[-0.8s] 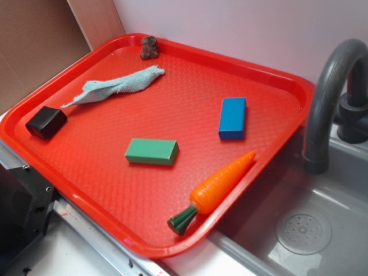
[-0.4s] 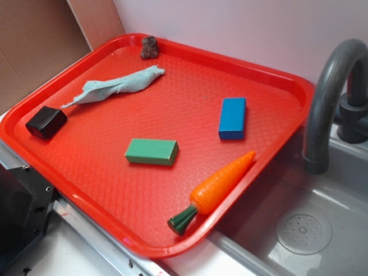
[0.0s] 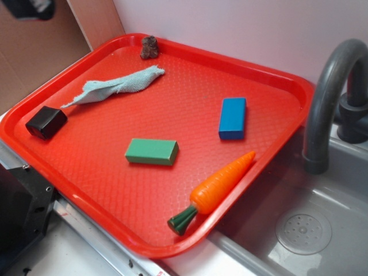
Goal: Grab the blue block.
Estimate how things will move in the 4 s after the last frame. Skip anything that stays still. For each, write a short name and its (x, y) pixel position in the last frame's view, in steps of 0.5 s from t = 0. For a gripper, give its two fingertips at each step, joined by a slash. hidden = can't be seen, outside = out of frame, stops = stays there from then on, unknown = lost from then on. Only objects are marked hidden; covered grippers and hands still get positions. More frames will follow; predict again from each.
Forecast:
blue block: (232, 118) (232, 118) (232, 118) (232, 118) (232, 118) (234, 118) (237, 118) (232, 119) (177, 63)
robot's right gripper: outside/(43, 17) (88, 40)/(141, 31) (156, 56)/(209, 49) (198, 89)/(250, 85) (214, 120)/(265, 116) (217, 137)/(267, 134) (219, 136)/(264, 133) (219, 135)/(257, 132) (168, 79)/(206, 75)

